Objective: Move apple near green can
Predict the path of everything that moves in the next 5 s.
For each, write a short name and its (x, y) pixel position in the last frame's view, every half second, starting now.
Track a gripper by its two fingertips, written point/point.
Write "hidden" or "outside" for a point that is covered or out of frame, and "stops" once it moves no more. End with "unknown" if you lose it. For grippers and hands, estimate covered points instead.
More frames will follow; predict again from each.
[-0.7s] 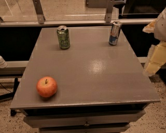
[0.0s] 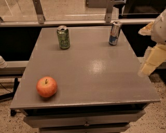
red apple: (47, 87) (47, 87) (47, 87) (47, 87) (47, 87) (47, 85) (47, 84) (48, 81) (55, 75) (63, 71) (64, 66)
robot gripper: (139, 32)/(140, 75) (122, 44)/(121, 83) (103, 52)/(101, 90) (84, 57)/(80, 98) (65, 61)/(59, 108) (60, 66)/(53, 103) (54, 71)/(48, 98) (50, 74)/(44, 93) (58, 68)/(52, 86) (66, 64)/(60, 81) (67, 60)/(61, 76)

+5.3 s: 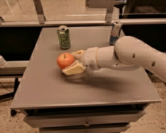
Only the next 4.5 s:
red apple: (66, 62) (70, 53) (74, 48) (75, 45) (76, 44) (75, 45) (74, 47) stops
robot gripper: (69, 55)/(63, 71) (73, 47)/(67, 62) (77, 43)/(71, 55) (78, 40)/(72, 52) (79, 39)/(72, 51) (80, 40)/(71, 53) (83, 40)/(71, 57) (91, 38)/(76, 60) (99, 37)/(82, 62) (109, 37)/(94, 65)

